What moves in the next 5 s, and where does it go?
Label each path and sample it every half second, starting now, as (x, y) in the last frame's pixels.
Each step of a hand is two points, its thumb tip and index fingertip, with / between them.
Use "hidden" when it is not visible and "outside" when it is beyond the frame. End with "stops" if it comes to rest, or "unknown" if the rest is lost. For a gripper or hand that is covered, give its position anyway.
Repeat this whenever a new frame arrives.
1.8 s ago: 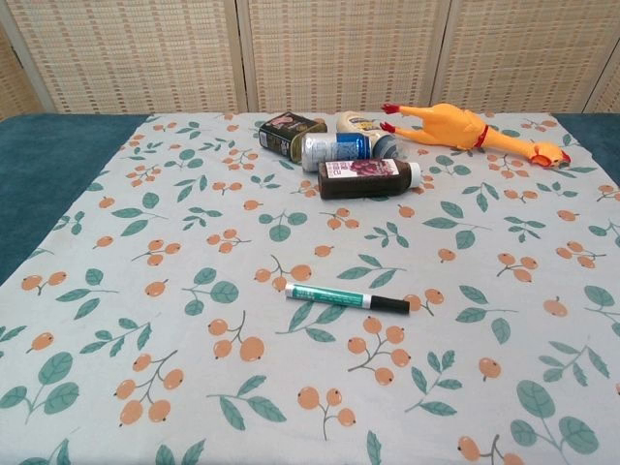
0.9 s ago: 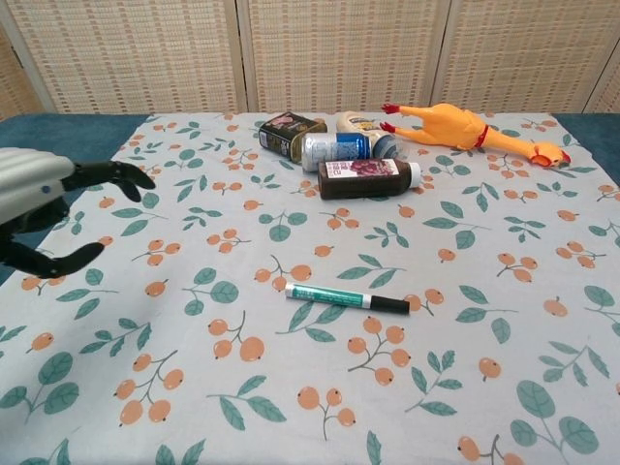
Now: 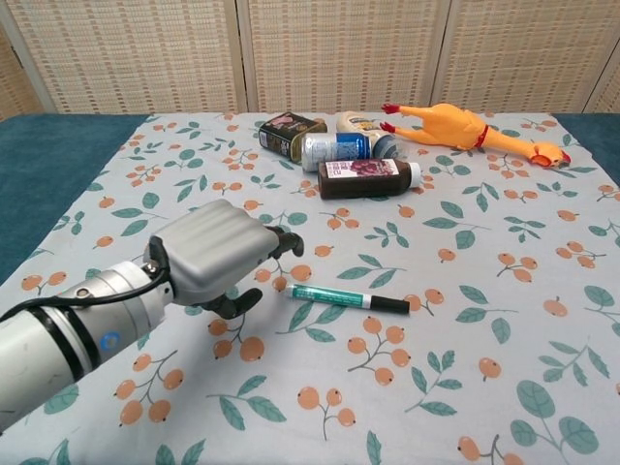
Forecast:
green and white marker with black cap: (347, 299) (347, 299) (347, 299) (347, 302) (343, 323) (342, 328) (342, 329) (340, 329) (338, 312) (337, 250) (316, 177)
left robot hand: (260, 293)/(299, 254) (277, 303)/(316, 268) (288, 306)/(319, 279) (288, 309)/(310, 289) (285, 314)/(300, 300) (286, 320)/(310, 300) (290, 325)/(321, 302) (296, 330)/(317, 313) (295, 317)/(306, 303) (296, 277)/(283, 261) (279, 219)/(264, 205)

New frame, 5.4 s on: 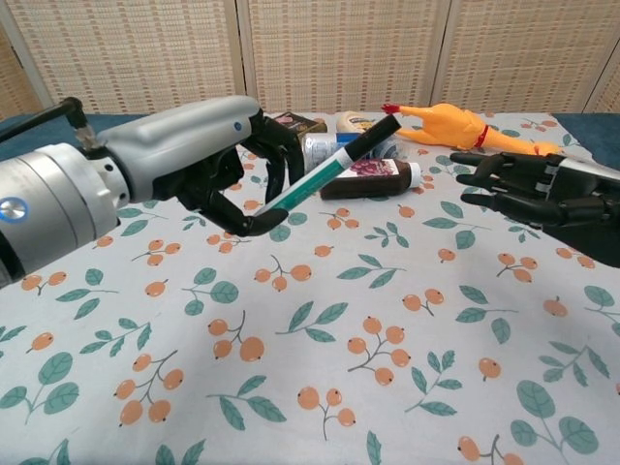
green and white marker with black cap: (326, 171) (337, 182) (344, 193) (346, 199) (346, 201) (347, 201) (346, 199) stops
left robot hand: (286, 213)/(270, 201) (296, 223)/(280, 211) (302, 233)/(286, 220) stops
right robot hand: (493, 201)/(479, 180) (438, 192)/(420, 170) (413, 183)/(395, 164) (404, 183)/(390, 165) (401, 183)/(390, 165) (400, 185)/(385, 167) (399, 186)/(383, 168) (398, 184)/(385, 166) (398, 180)/(386, 164) (397, 181)/(378, 165) (395, 184)/(376, 168)

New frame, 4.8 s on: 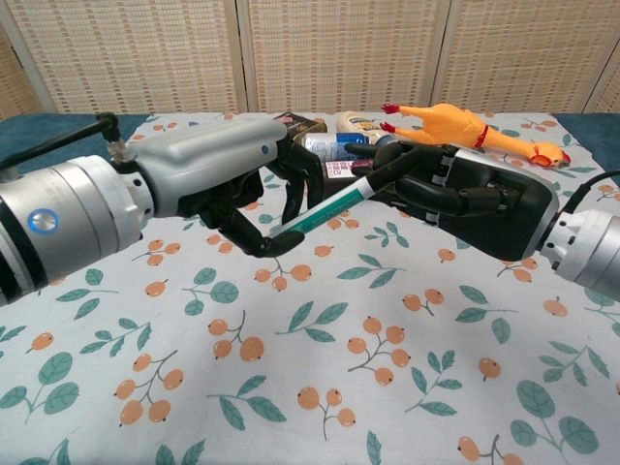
right robot hand: (395, 184)/(375, 169) (395, 185)/(379, 168) (394, 188)/(379, 169) (396, 188)/(380, 169) (400, 180)/(389, 165) (402, 182)/(391, 166) (399, 187)/(370, 165) (395, 187)/(377, 168) (392, 192)/(380, 171) (396, 188)/(382, 168) (409, 173)/(395, 155)

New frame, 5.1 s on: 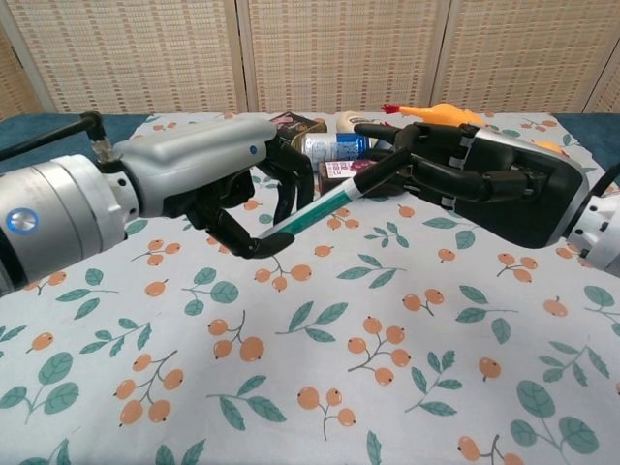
green and white marker with black cap: (333, 198) (325, 197) (287, 209) (256, 227) (249, 236) (259, 246) (263, 246) (266, 250) (263, 247) (261, 241) (253, 235)
left robot hand: (294, 237)/(278, 224) (284, 235)/(269, 222) (248, 239)/(235, 224) (217, 247)/(206, 230) (209, 250)/(197, 232) (220, 255)/(208, 236) (223, 257)/(211, 238) (226, 260)/(213, 241) (222, 257)/(210, 238) (219, 252)/(207, 232) (213, 248)/(201, 229)
right robot hand: (412, 170)/(398, 152) (432, 153)/(418, 141) (453, 152)/(417, 113) (432, 178)/(384, 121) (386, 208)/(356, 177) (328, 249)/(308, 229) (318, 251)/(306, 236) (318, 253)/(308, 239) (313, 254)/(308, 240) (312, 249)/(310, 234) (328, 233)/(325, 224)

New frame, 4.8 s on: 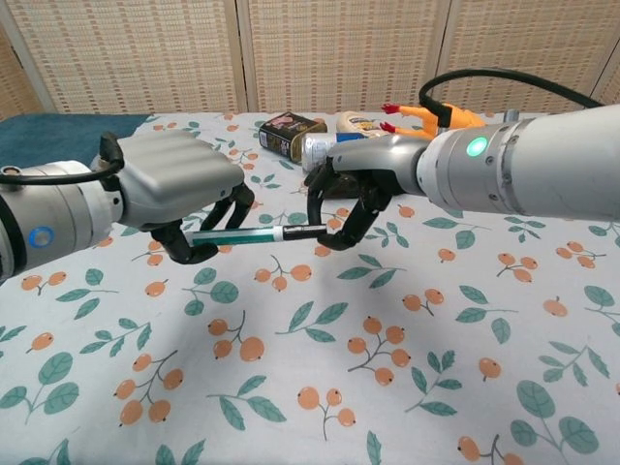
green and white marker with black cap: (257, 235) (248, 233) (257, 239) (254, 234) (254, 237) (257, 239) (256, 237) (252, 233) (242, 230) (237, 252) (240, 287)
left robot hand: (216, 249)/(204, 230) (209, 246)/(197, 228) (216, 251)/(204, 232) (213, 246)/(201, 228) (214, 250)/(202, 232) (217, 252)/(205, 232) (216, 247)/(205, 228) (213, 242)/(201, 223) (202, 239)/(190, 219) (199, 262)/(187, 243) (200, 282)/(198, 262)
right robot hand: (319, 239)/(315, 225) (342, 225)/(341, 222) (317, 227)/(288, 190) (303, 242)/(289, 223) (297, 243)/(289, 229) (296, 244)/(293, 230) (296, 243)/(295, 230) (302, 241)/(301, 228) (321, 229)/(326, 219) (398, 192)/(380, 139) (489, 195)/(443, 108)

